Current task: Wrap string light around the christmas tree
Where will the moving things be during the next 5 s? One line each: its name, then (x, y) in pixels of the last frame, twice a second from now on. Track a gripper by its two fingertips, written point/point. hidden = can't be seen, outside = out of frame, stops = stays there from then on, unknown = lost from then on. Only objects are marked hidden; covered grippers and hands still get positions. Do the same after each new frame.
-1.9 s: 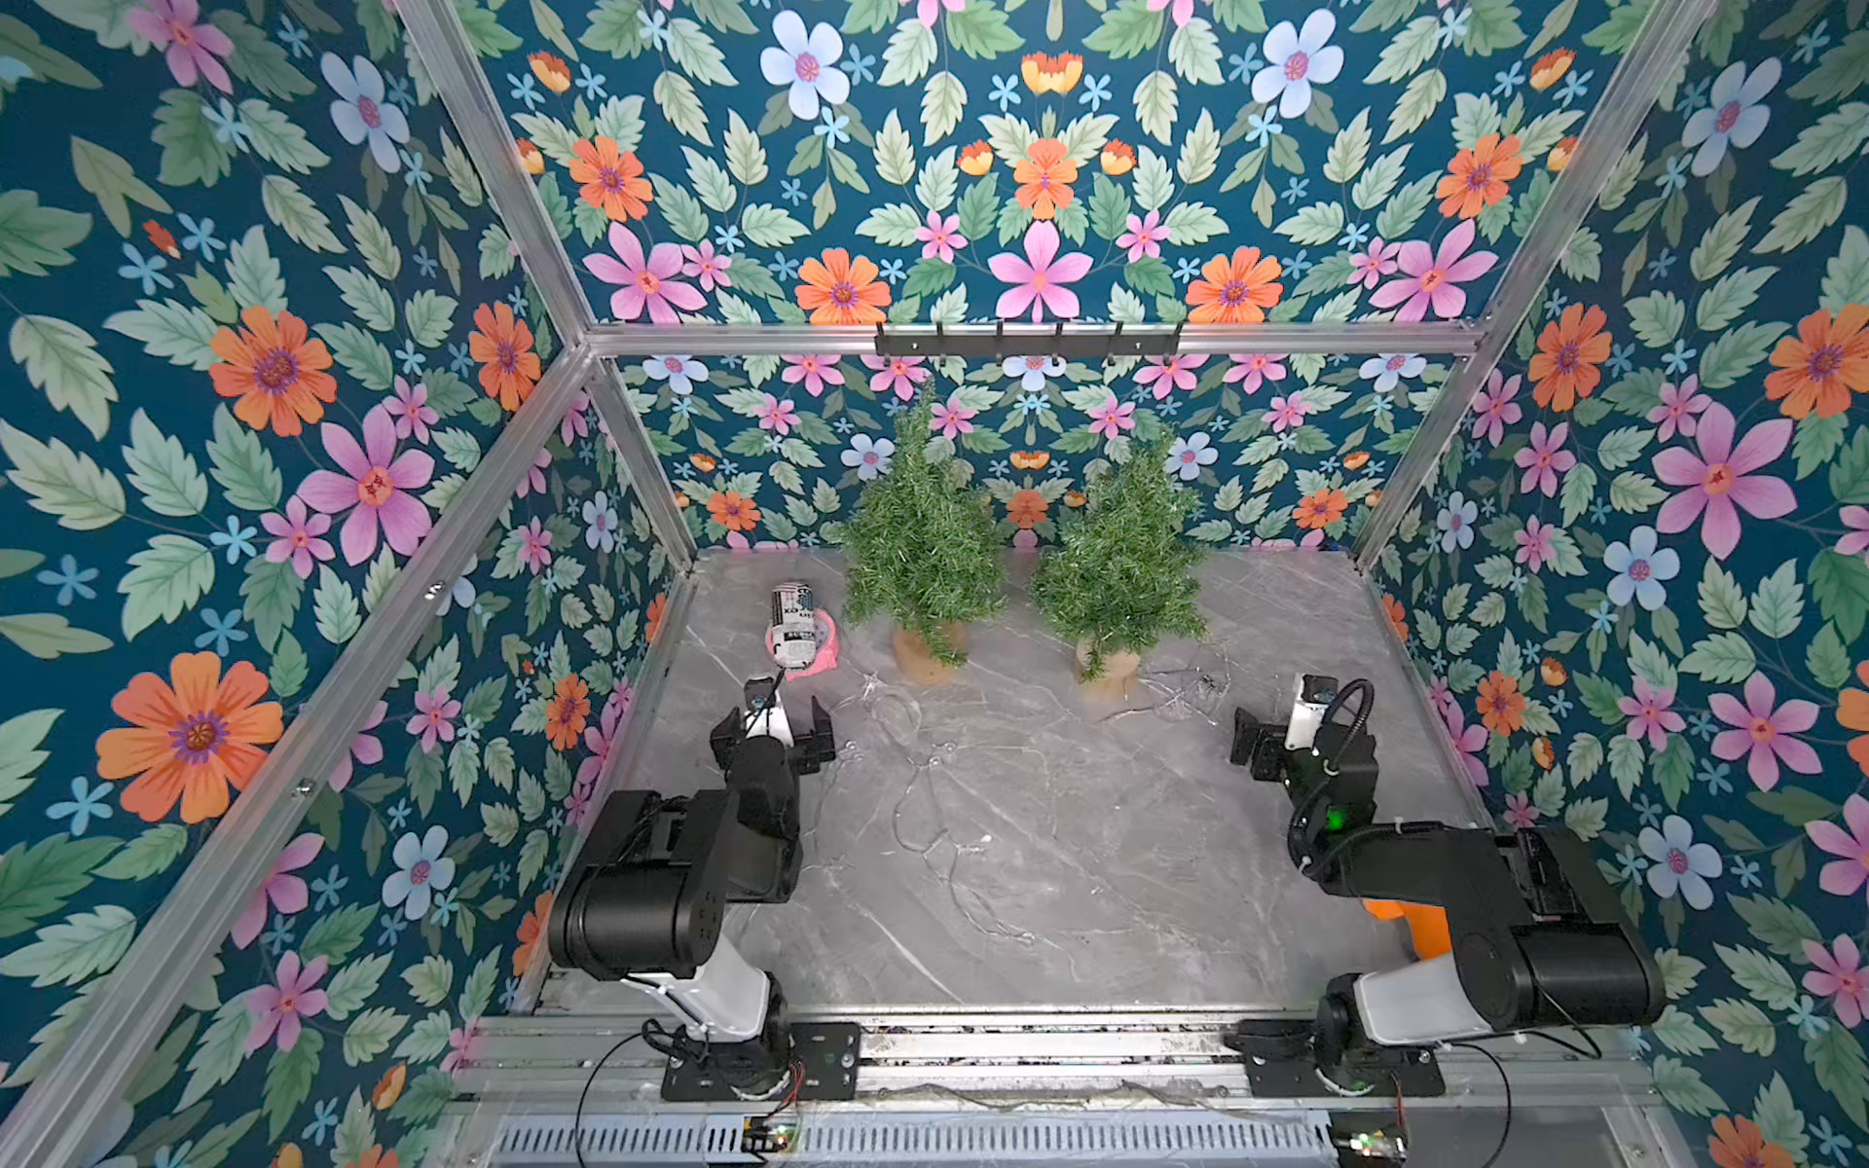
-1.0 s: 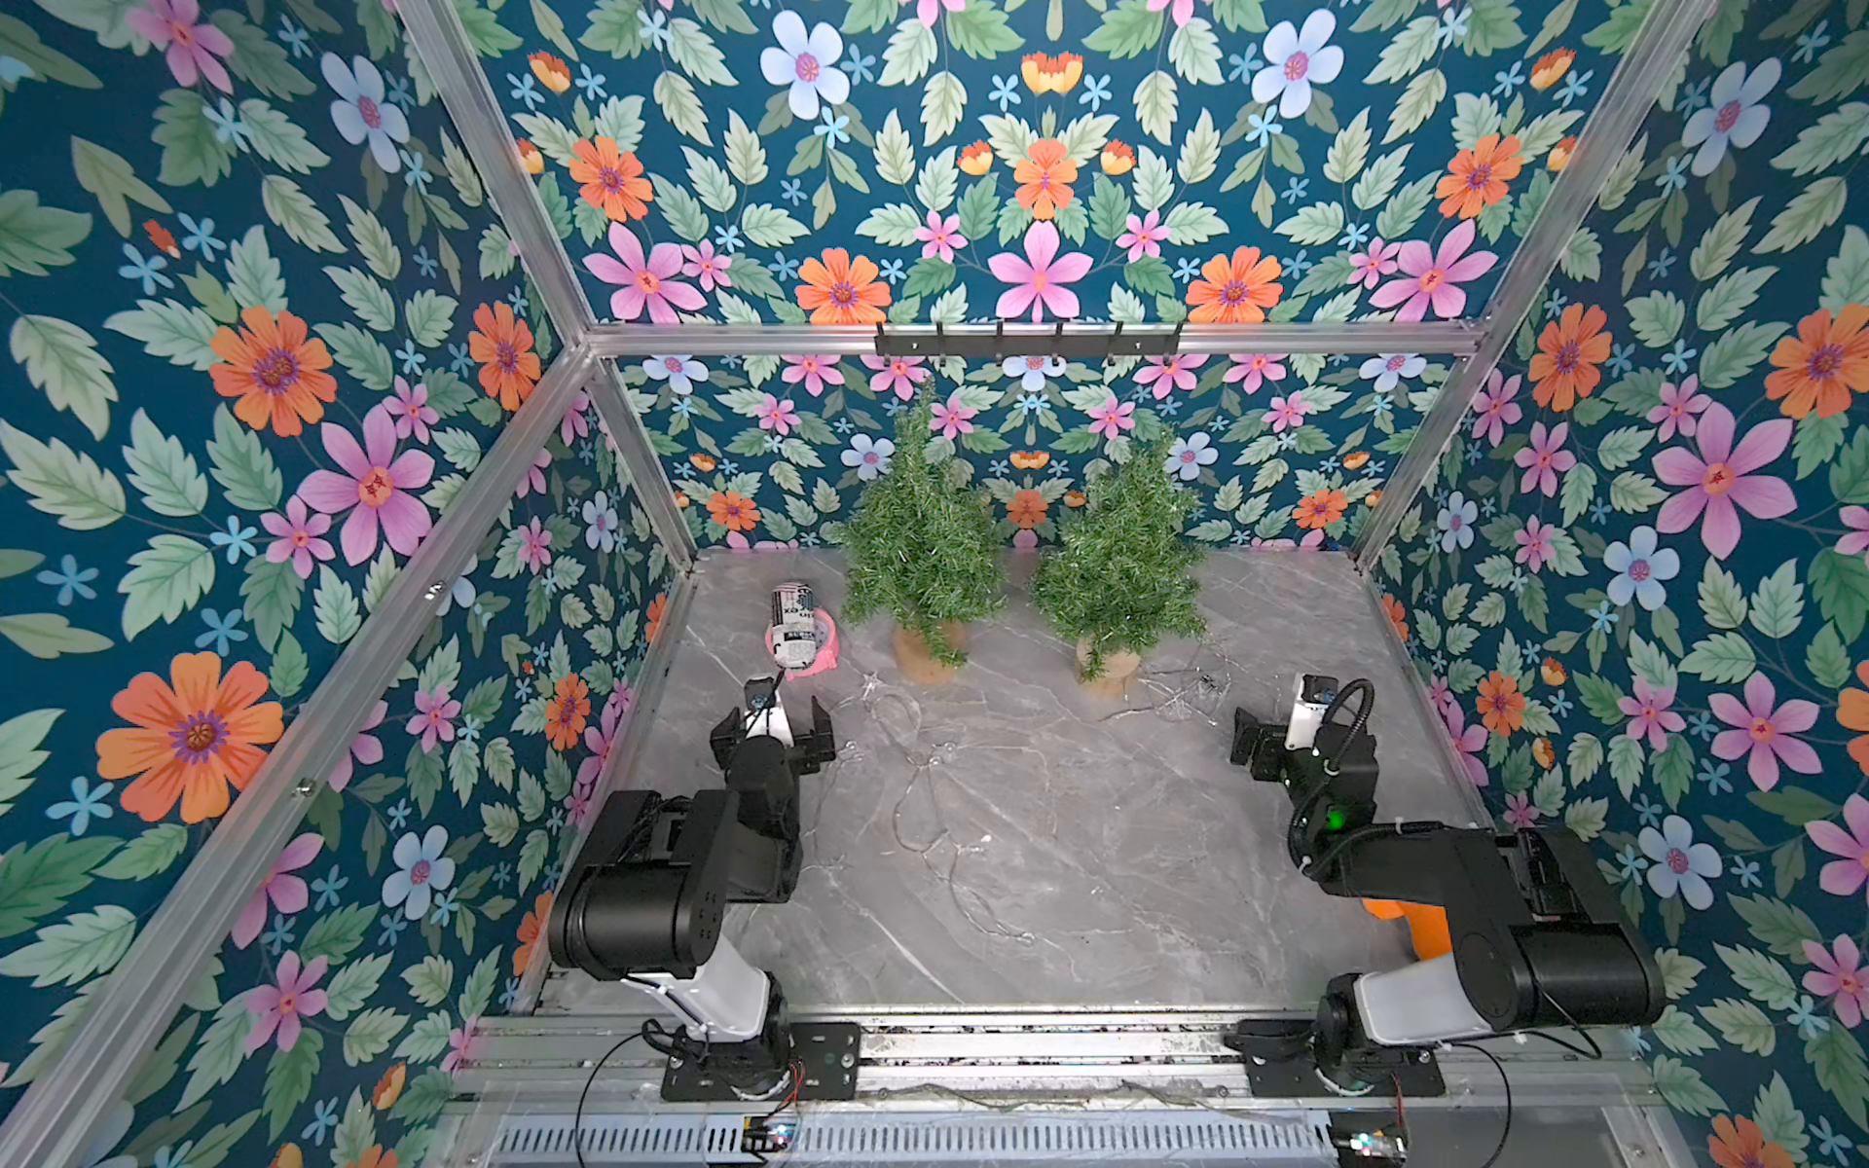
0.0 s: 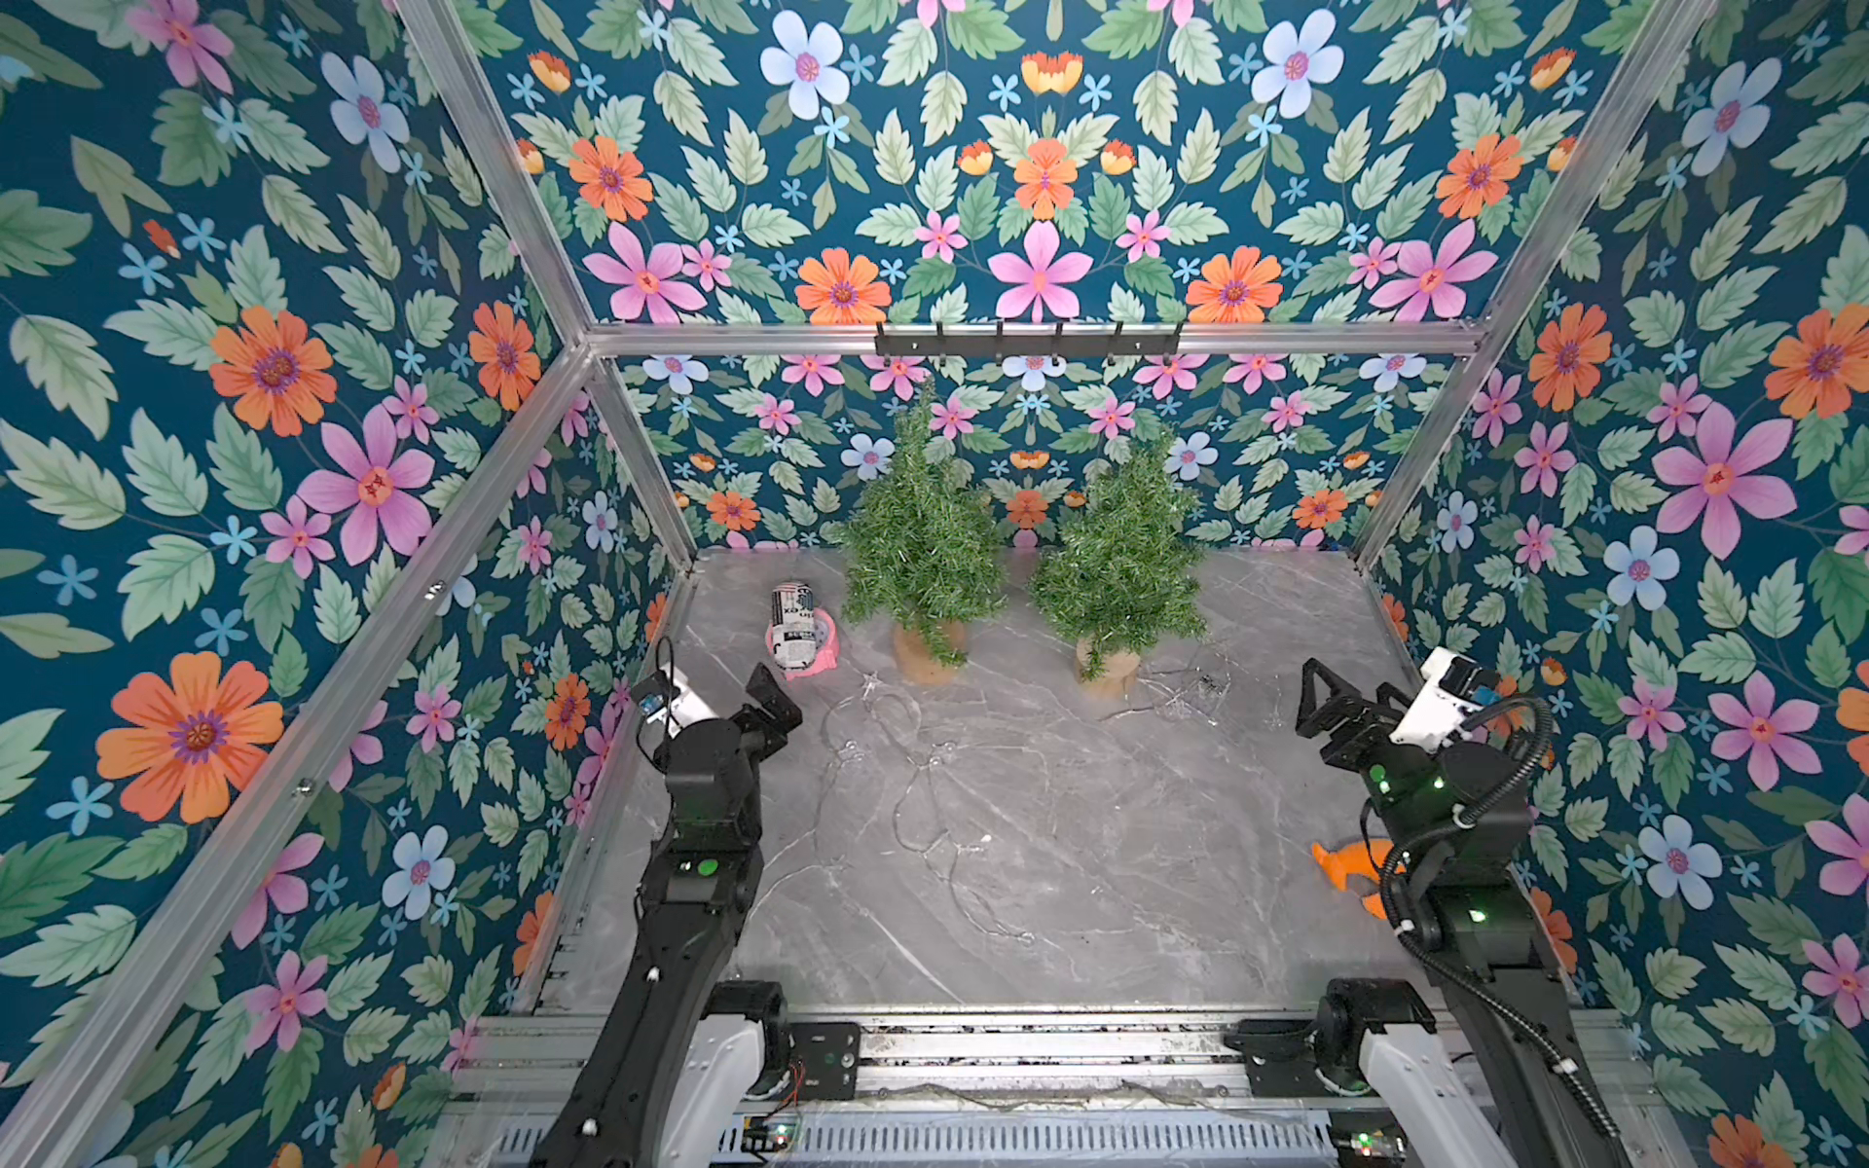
small green christmas tree: (1118, 575) (1118, 575) (1118, 575) (1118, 575) (1113, 578) (1091, 573) (1096, 608) (1079, 693) (1063, 698) (1074, 705) (1082, 706)
robot's left gripper: (697, 712)/(763, 668) (789, 675)/(850, 655) (831, 710)/(884, 704) (818, 702)/(874, 693) (819, 705)/(876, 695) (813, 703)/(870, 694) stops
robot's right gripper: (1308, 663)/(1375, 686) (1232, 550)/(1285, 531) (1174, 487)/(1219, 460) (1138, 472)/(1186, 450) (1121, 463)/(1158, 446) (1106, 444)/(1109, 442) (1117, 454)/(1121, 451) (1099, 564)/(1102, 561) (1065, 577)/(1067, 574) (1057, 601)/(1077, 580) (1092, 591)/(1150, 543)

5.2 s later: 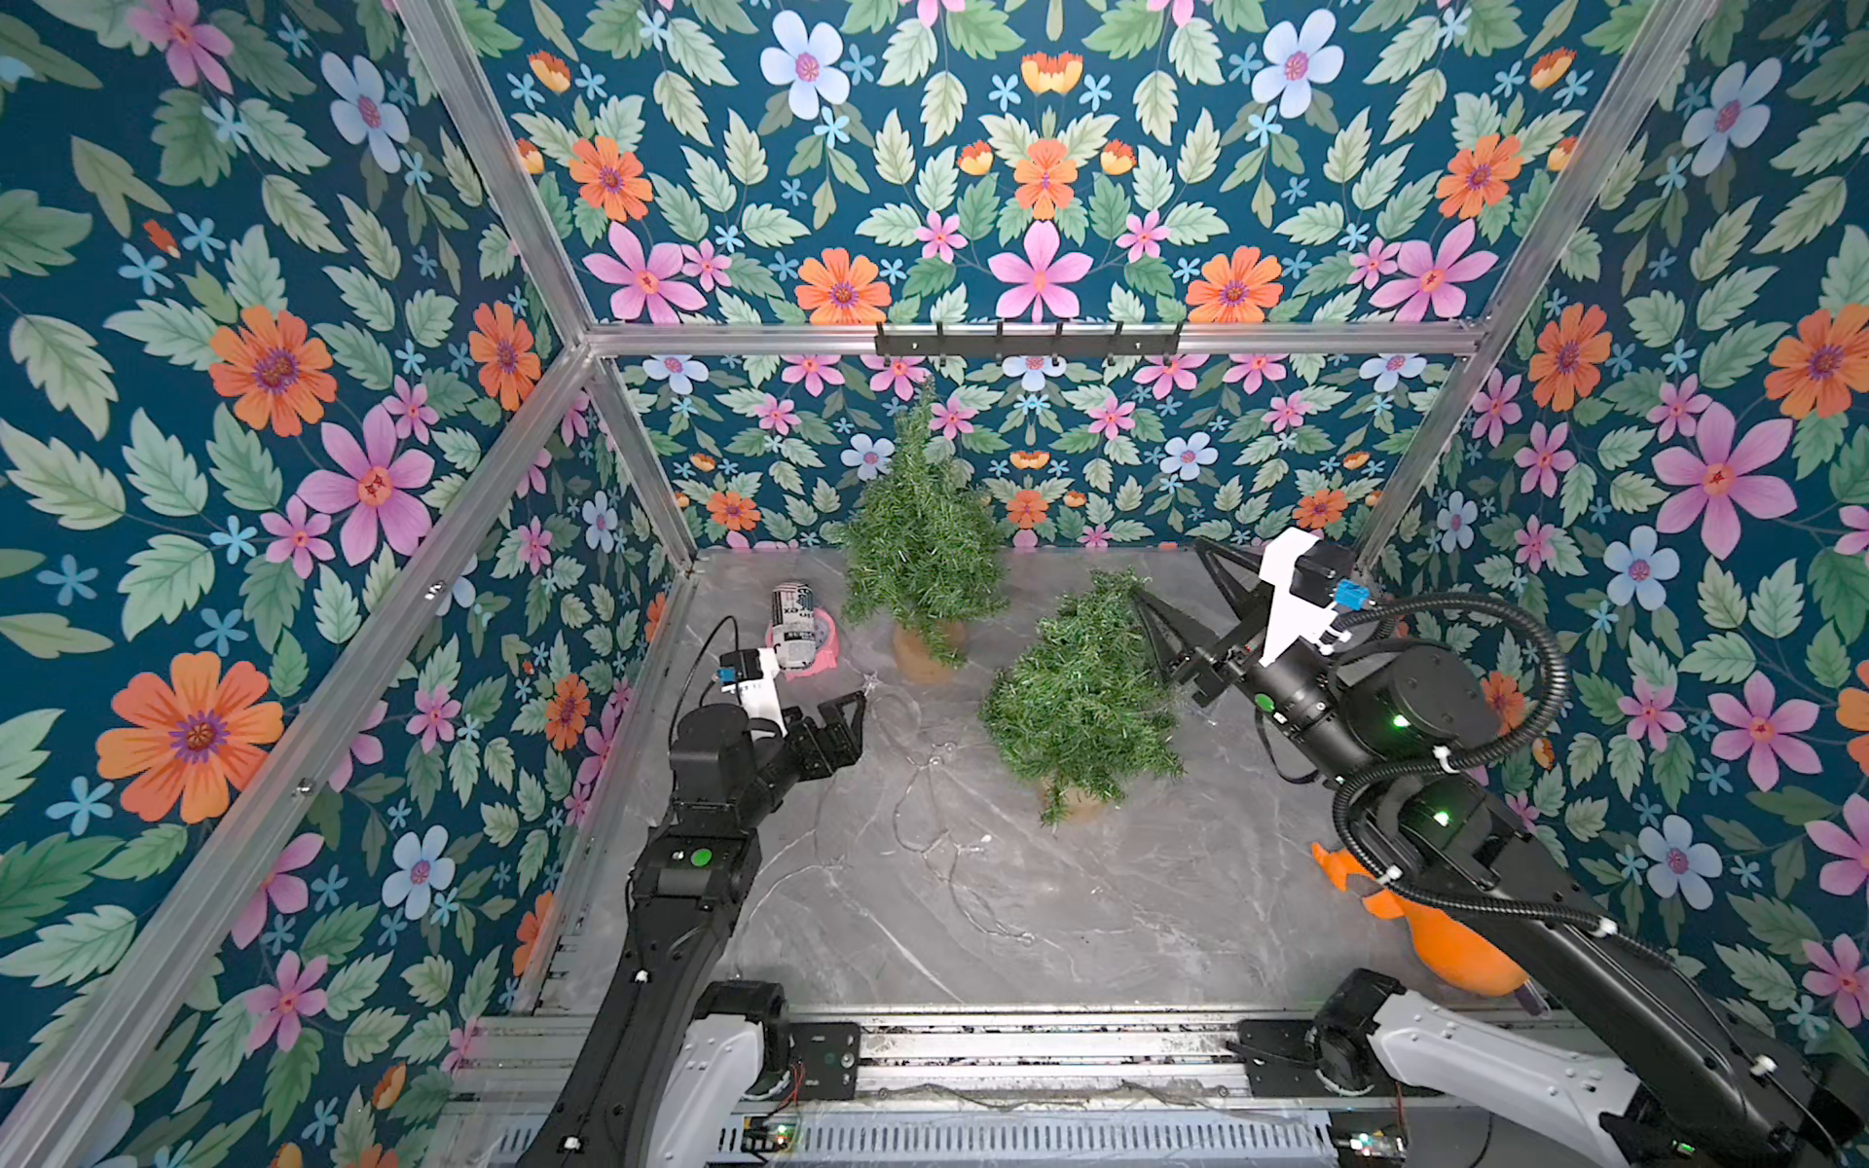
star string light with battery box: (1183, 695) (1183, 695) (1183, 695) (1183, 695) (1184, 695) (1199, 691) (1224, 680) (1249, 670) (1277, 663) (1301, 661) (1294, 672)
robot's left gripper: (802, 709)/(862, 696) (799, 710)/(860, 696) (799, 710)/(860, 695) (800, 711)/(861, 697) (801, 712)/(861, 697) (795, 691)/(852, 679) (851, 592)/(902, 595) (964, 445)/(1001, 458) (1234, 527)/(1270, 562) (1307, 577)/(1342, 616) (1340, 585)/(1373, 620)
robot's right gripper: (1133, 587)/(1195, 543) (1250, 560)/(1299, 557) (1234, 629)/(1246, 654) (1149, 658)/(1158, 684) (1124, 664)/(1133, 689) (1139, 626)/(1140, 628) (1271, 505)/(1272, 506) (1332, 485)/(1334, 486) (1421, 473)/(1422, 474) (1433, 488)/(1435, 489) (1414, 504)/(1416, 504)

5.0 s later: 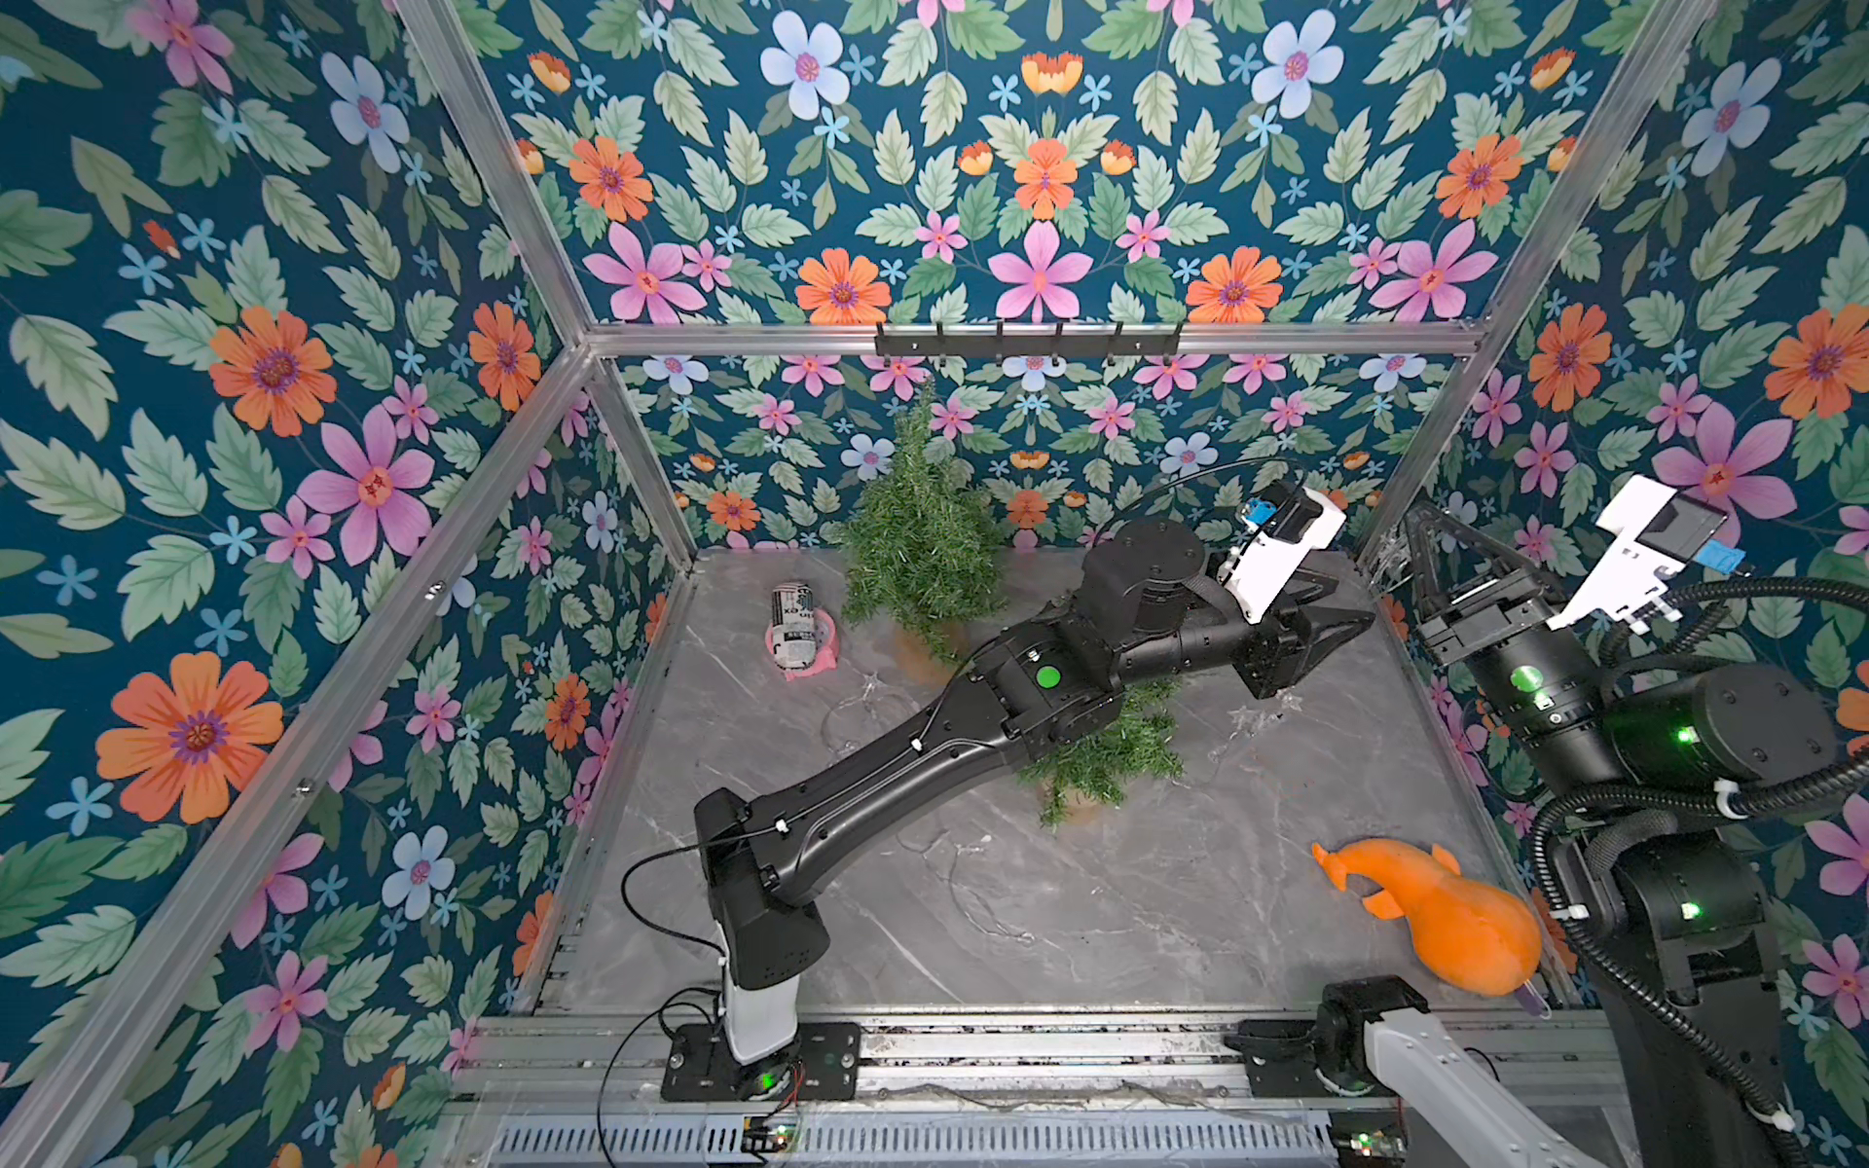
star string light with battery box: (1294, 672) (1285, 689) (1267, 695) (1250, 695) (1235, 701) (1232, 707) (1252, 689) (1271, 672) (1291, 654) (1276, 666) (1294, 631)
robot's left gripper: (1340, 585)/(1373, 620) (1358, 607)/(1361, 610) (1345, 608)/(1346, 609) (1314, 594)/(1316, 595) (1302, 594)/(1304, 595) (1305, 608)/(1307, 609) (1312, 604)/(1313, 606) (1313, 592)/(1314, 594) (1277, 605)/(1278, 606) (1326, 578)/(1328, 580) (1321, 587)/(1323, 588)
robot's right gripper: (1414, 504)/(1416, 504) (1400, 518)/(1401, 519) (1352, 545)/(1380, 556) (1374, 635)/(1402, 636) (1317, 701)/(1355, 704) (1282, 656)/(1308, 653) (1262, 627)/(1286, 626) (1270, 602)/(1300, 606) (1349, 545)/(1352, 545) (1324, 545)/(1325, 545) (1389, 493)/(1391, 493)

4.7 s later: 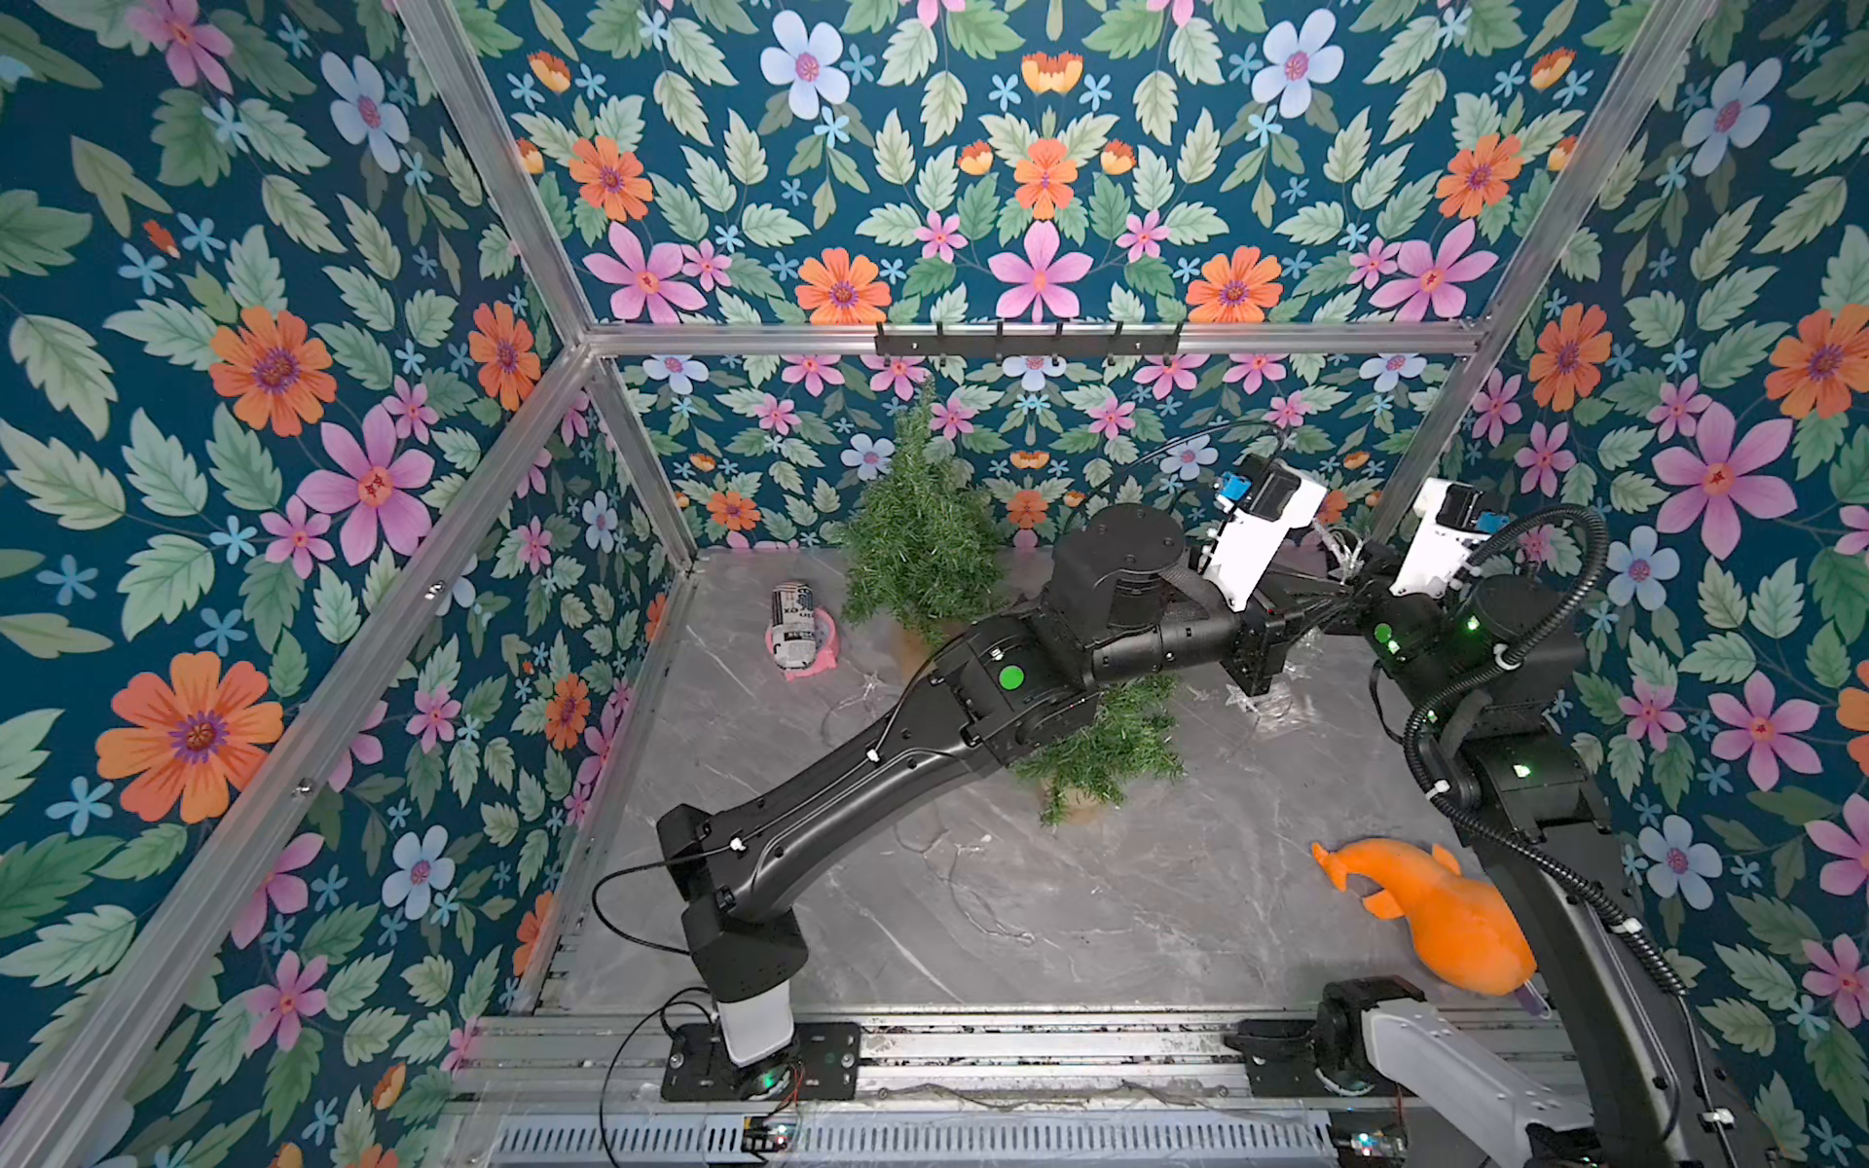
star string light with battery box: (1282, 666) (1303, 607) (1282, 610) (1299, 572) (1269, 541) (1232, 548) (1200, 558) (1197, 558) (1200, 551) (1202, 545) (1205, 533)
robot's left gripper: (1346, 591)/(1348, 593) (1282, 565)/(1284, 566) (1295, 519)/(1297, 519) (1244, 439)/(1246, 440) (1232, 378)/(1234, 378) (1244, 352)/(1246, 353) (1244, 327)/(1246, 328) (1238, 315)/(1240, 316) (1237, 317)/(1240, 317) (1231, 314)/(1232, 315) (1213, 301)/(1215, 302)
robot's right gripper: (1330, 530)/(1333, 530) (1461, 452)/(1464, 453) (1400, 499)/(1403, 499) (1471, 483)/(1474, 484) (1469, 475)/(1472, 475) (1301, 547)/(1305, 547) (1297, 593)/(1315, 574) (1257, 585)/(1295, 571) (1233, 514)/(1261, 501) (1193, 494)/(1217, 483) (1242, 475)/(1245, 474)

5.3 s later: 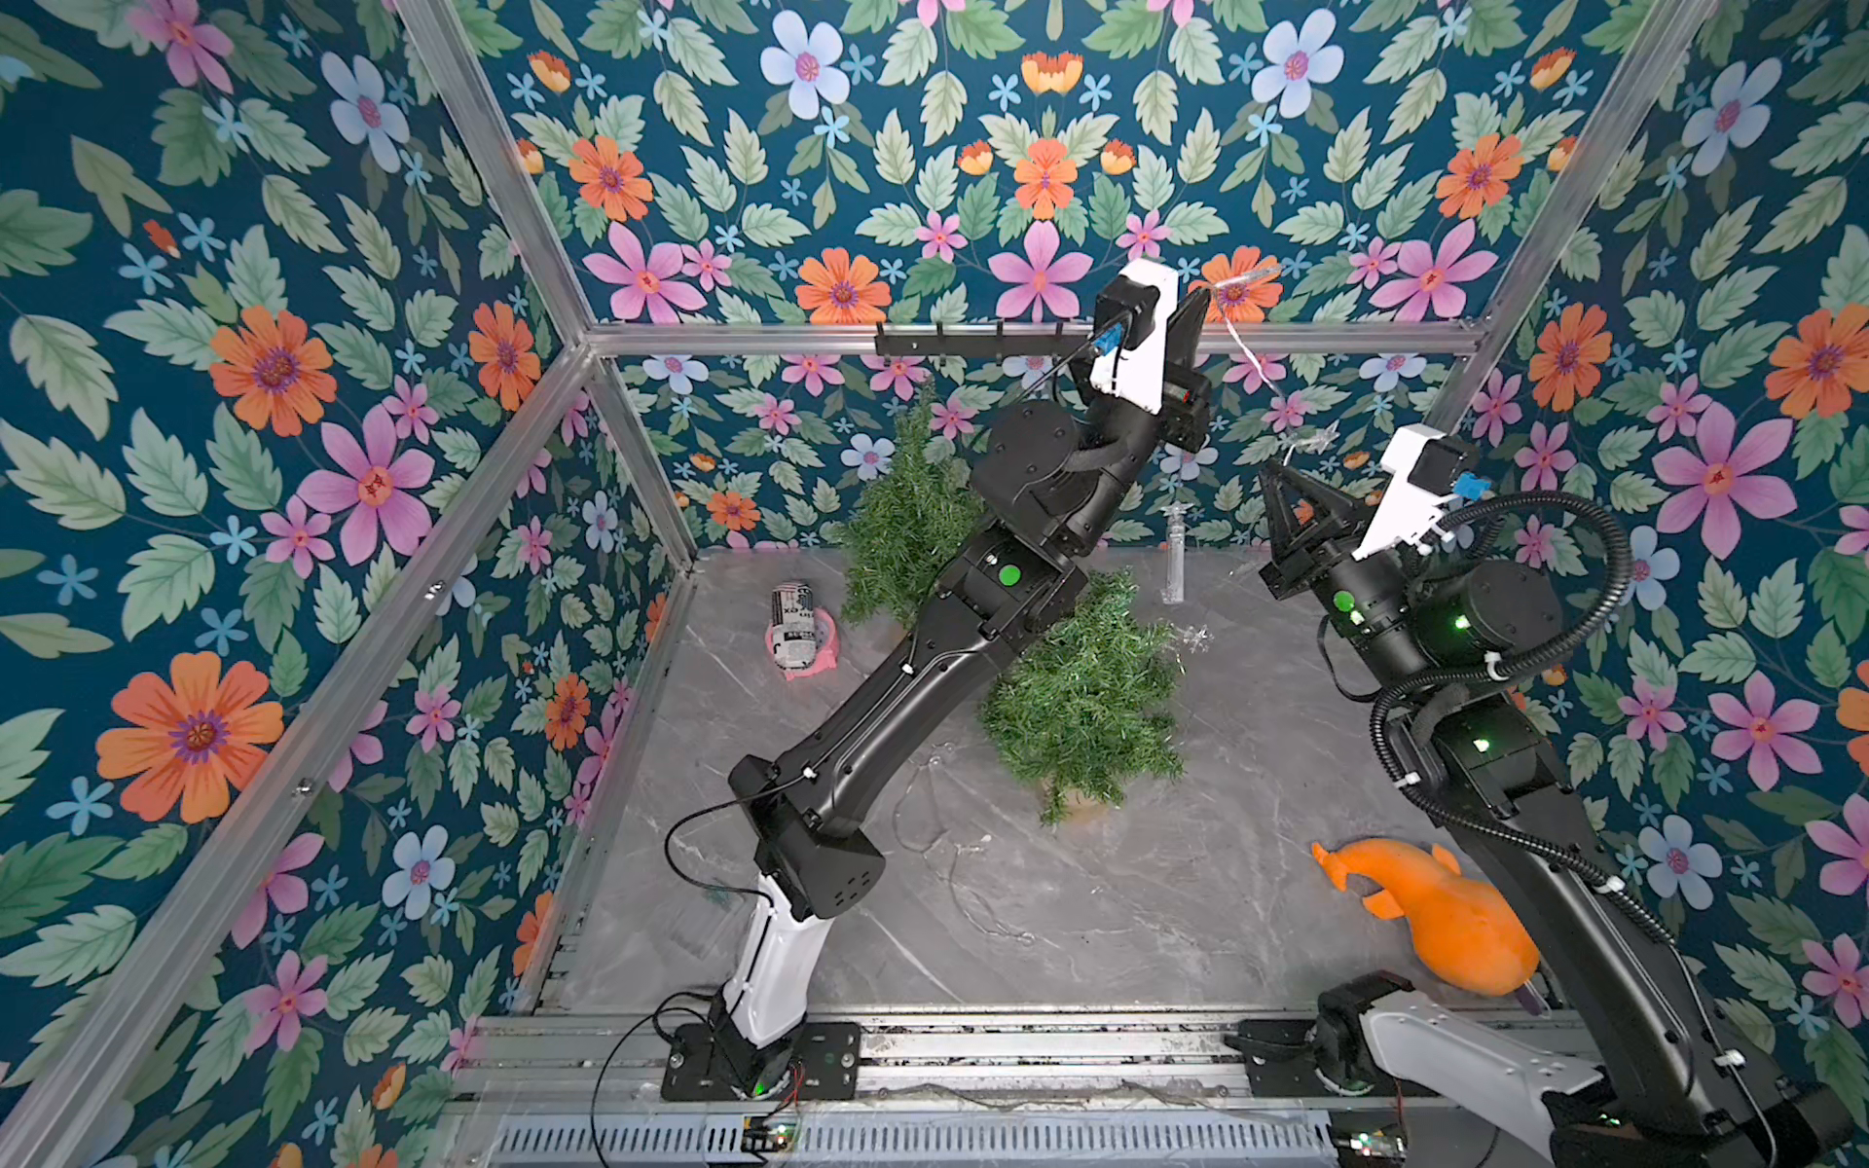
star string light with battery box: (1209, 520) (1210, 505) (1178, 507) (1132, 515) (1104, 525) (1095, 527) (1088, 527) (1088, 525) (1114, 509) (1126, 490) (1127, 470)
robot's left gripper: (1200, 290)/(1202, 291) (1170, 291)/(1172, 291) (1142, 281)/(1144, 282) (1095, 287)/(1097, 288) (1072, 258)/(1074, 259) (1068, 242)/(1071, 243) (1072, 243)/(1075, 244) (1081, 245)/(1083, 246) (1071, 232)/(1074, 234) (1022, 240)/(1025, 241) (961, 311)/(963, 312)
robot's right gripper: (1268, 464)/(1270, 464) (1304, 485)/(1306, 485) (1256, 520)/(1258, 519) (1193, 549)/(1195, 546) (1188, 632)/(1213, 598) (1221, 508)/(1262, 498) (1175, 522)/(1203, 494) (1122, 514)/(1155, 477) (1160, 442)/(1199, 438) (1239, 372)/(1276, 384) (1310, 294)/(1338, 306)

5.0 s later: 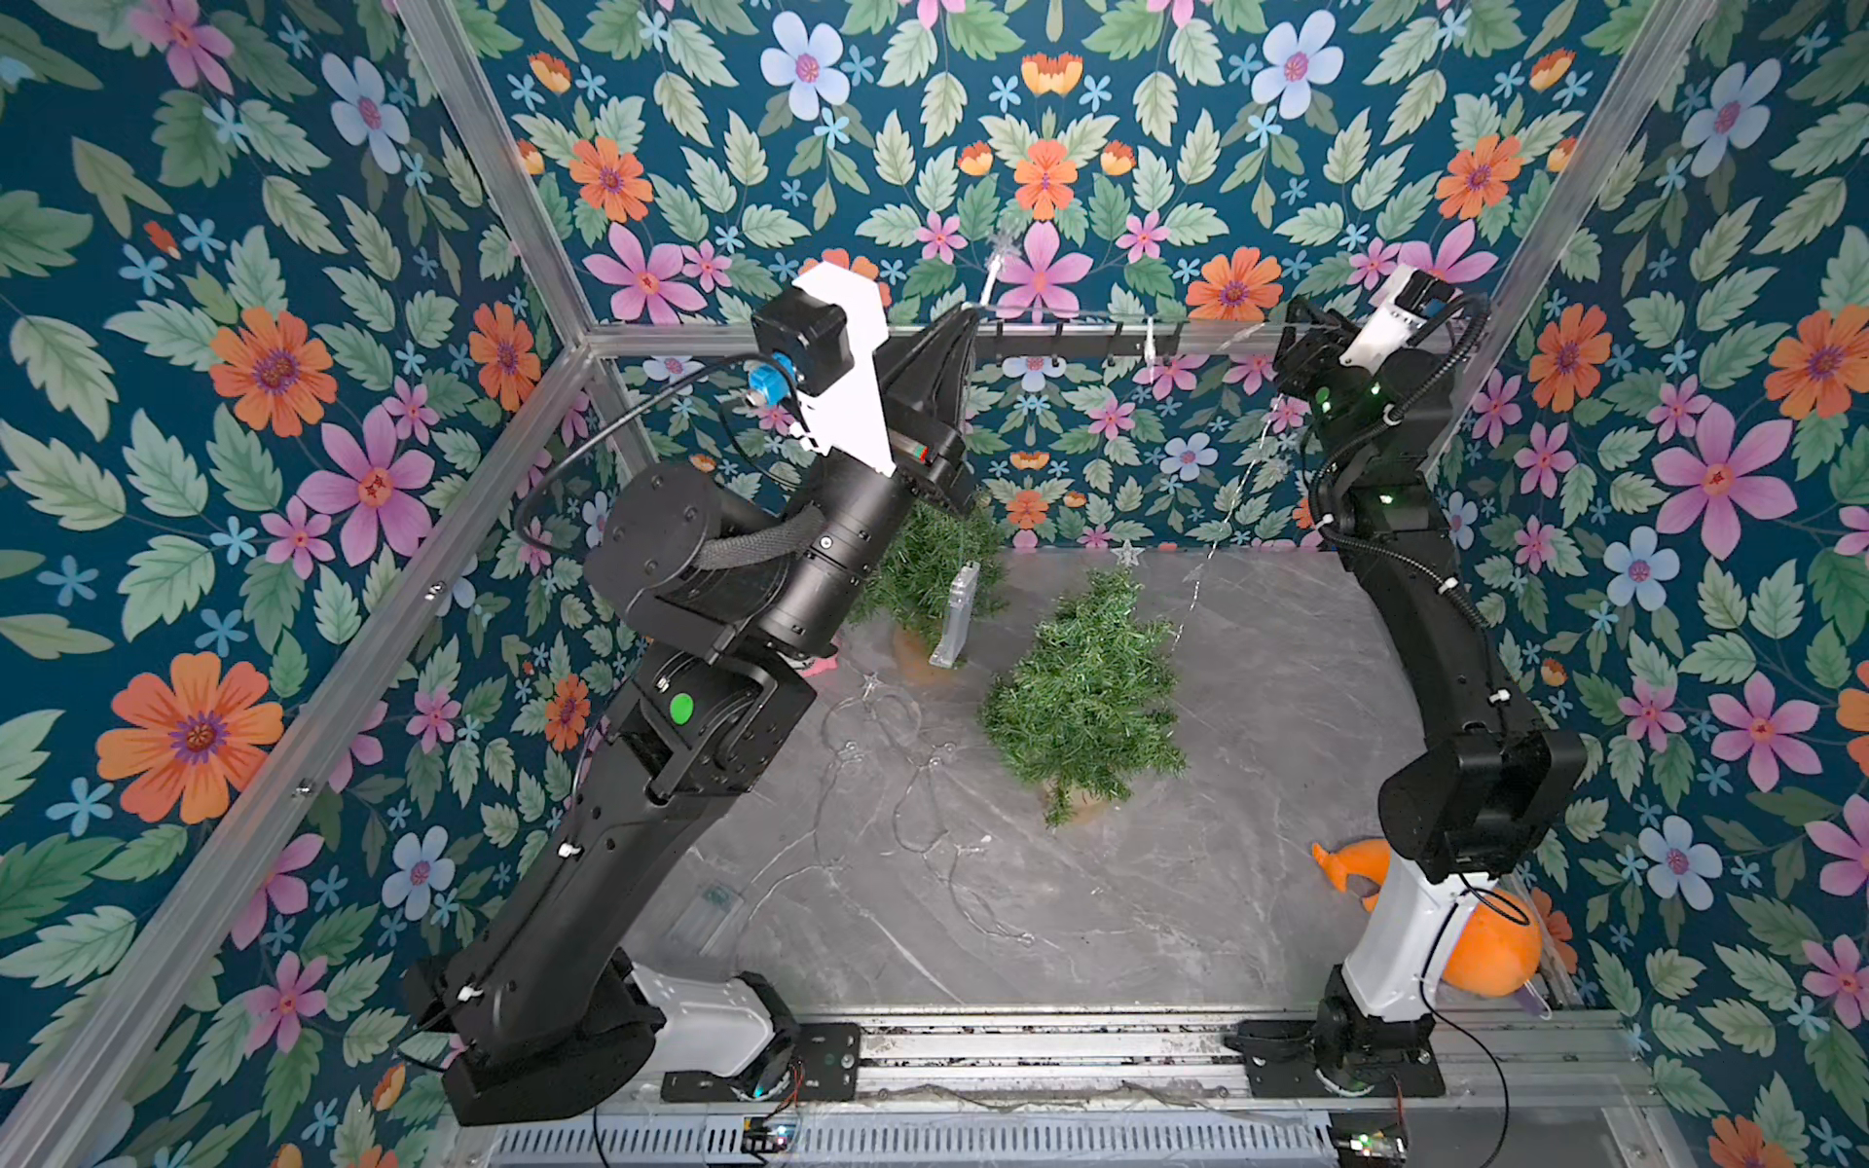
star string light with battery box: (1124, 473) (1162, 432) (1212, 438) (1152, 511) (1112, 550) (1015, 595) (988, 595) (1024, 565) (1073, 535) (1105, 541) (1126, 559)
robot's left gripper: (964, 306)/(967, 307) (877, 354)/(880, 354) (882, 374)/(885, 374) (917, 418)/(920, 418) (810, 451)/(812, 451) (770, 482)/(773, 481) (718, 355)/(721, 354) (852, 278)/(855, 278) (998, 295)/(1000, 295) (1059, 333)/(1061, 333) (1111, 366)/(1112, 366)
robot's right gripper: (1305, 298)/(1336, 311) (1442, 158)/(1445, 160) (1607, 84)/(1612, 85) (1399, 358)/(1404, 359) (1423, 359)/(1428, 357) (1095, 488)/(1097, 484) (957, 370)/(959, 366) (1034, 294)/(1038, 291) (1116, 320)/(1119, 320) (1179, 368)/(1182, 369) (1231, 434)/(1234, 435)

